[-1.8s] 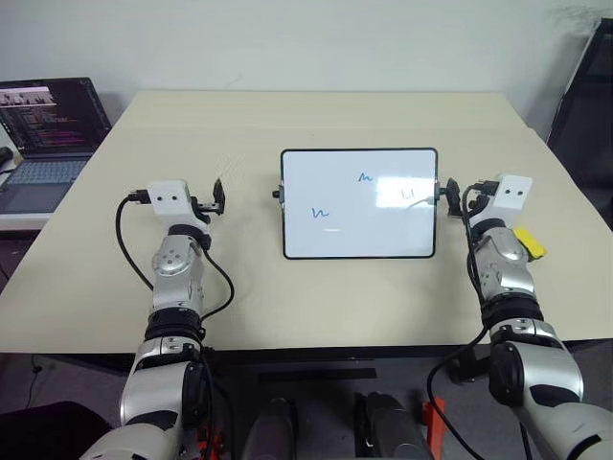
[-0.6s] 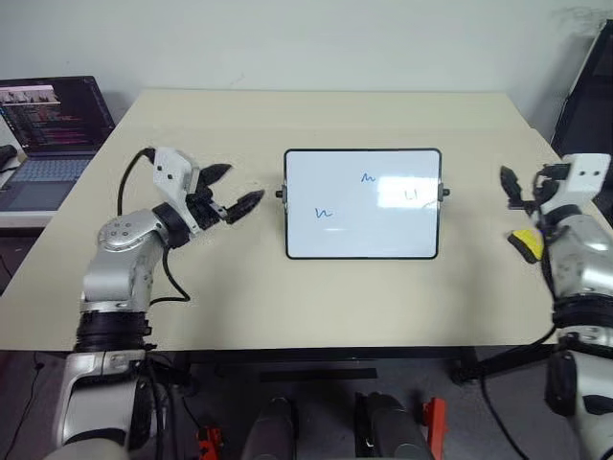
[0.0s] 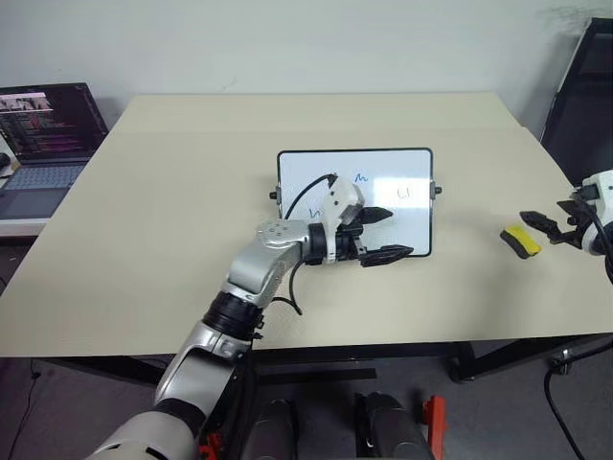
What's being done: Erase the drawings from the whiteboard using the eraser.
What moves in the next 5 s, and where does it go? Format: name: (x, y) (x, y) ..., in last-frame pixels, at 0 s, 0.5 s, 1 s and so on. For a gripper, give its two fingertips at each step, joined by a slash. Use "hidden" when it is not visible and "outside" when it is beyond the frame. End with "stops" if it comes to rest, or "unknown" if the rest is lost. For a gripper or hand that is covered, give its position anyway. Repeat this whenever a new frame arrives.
yellow and black eraser: (525, 243) (525, 243) (522, 242) (519, 241) (516, 240) (515, 240) (515, 239) (514, 239) (505, 224) (484, 186) (448, 155)
left gripper: (414, 250)/(393, 214) (425, 271)/(406, 231) (423, 275)/(405, 235) (420, 279)/(403, 238) (420, 280)/(401, 239) (420, 280)/(401, 239) (416, 281)/(399, 240) (411, 282)/(394, 241) (383, 272)/(365, 233) (318, 247)/(295, 212) (262, 235)/(235, 203)
right gripper: (520, 213)/(557, 202) (509, 239)/(540, 229) (512, 240)/(533, 233) (514, 240)/(527, 234) (509, 237)/(520, 232) (508, 238)/(526, 231) (511, 239)/(531, 232) (512, 240)/(526, 235) (504, 227)/(516, 220) (483, 193)/(497, 182) (449, 166)/(465, 149)

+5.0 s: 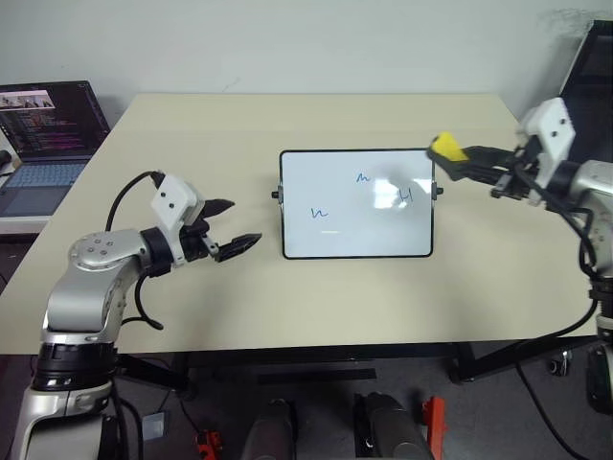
yellow and black eraser: (448, 155) (412, 150) (348, 167) (310, 181) (312, 188) (315, 221) (343, 233) (407, 220) (470, 211) (471, 207) (468, 202)
left gripper: (262, 235)/(235, 203) (259, 234)/(231, 198) (258, 236)/(230, 197) (257, 240)/(231, 202) (257, 241)/(229, 204) (257, 241)/(229, 204) (257, 241)/(229, 203) (257, 240)/(231, 202) (258, 236)/(231, 198) (262, 225)/(235, 187) (266, 216)/(238, 175)
right gripper: (449, 166)/(465, 149) (414, 161)/(427, 144) (349, 179)/(360, 160) (309, 191)/(318, 176) (313, 196)/(319, 182) (316, 227)/(321, 213) (343, 240)/(348, 226) (406, 228)/(414, 213) (470, 218)/(480, 203) (471, 214)/(481, 200) (468, 209)/(478, 195)

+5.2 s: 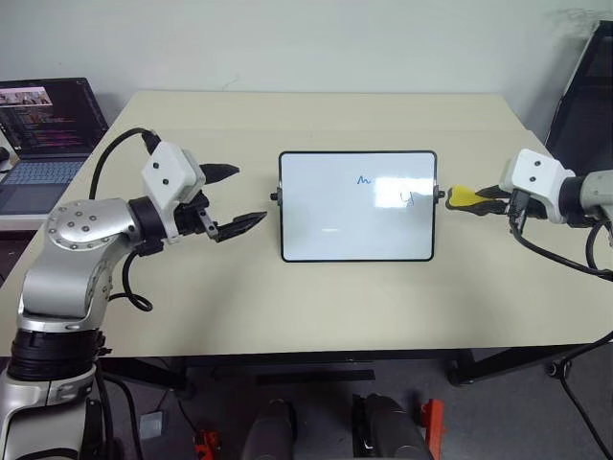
yellow and black eraser: (466, 199) (390, 169) (369, 163) (365, 159) (361, 185) (358, 196) (358, 173) (395, 190) (473, 207) (471, 193) (466, 191)
left gripper: (267, 213)/(239, 170) (267, 214)/(240, 172) (267, 218)/(240, 176) (266, 218)/(239, 176) (267, 218)/(240, 176) (267, 218)/(240, 175) (267, 218)/(240, 176) (267, 221)/(240, 179) (266, 224)/(239, 183) (266, 223)/(240, 182) (267, 219)/(240, 177)
right gripper: (466, 207)/(476, 193) (390, 179)/(400, 163) (371, 170)/(378, 155) (367, 167)/(373, 152) (363, 192)/(367, 177) (360, 203)/(364, 189) (359, 180)/(364, 166) (396, 198)/(403, 183) (474, 214)/(483, 201) (473, 201)/(482, 187) (467, 198)/(477, 184)

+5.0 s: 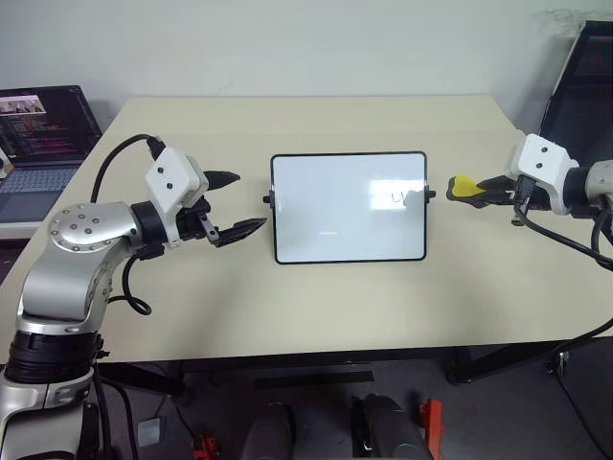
yellow and black eraser: (466, 191) (408, 170) (402, 170) (397, 239) (393, 216) (405, 168) (434, 172) (517, 202) (533, 237) hidden hidden
left gripper: (267, 219)/(240, 177) (270, 219)/(243, 177) (269, 220)/(243, 178) (268, 222)/(242, 180) (269, 220)/(243, 177) (272, 221)/(246, 179) (284, 223)/(261, 182) (407, 255)/(391, 212) (441, 264)/(426, 220) (357, 216)/(330, 184) (274, 168)/(235, 148)
right gripper: (467, 198)/(477, 184) (409, 178)/(419, 165) (404, 177)/(412, 163) (399, 244)/(404, 230) (395, 223)/(400, 208) (406, 176)/(414, 161) (436, 181)/(446, 168) (518, 209)/(529, 198) (532, 241)/(544, 235) (509, 211)/(534, 205) (487, 181)/(525, 175)

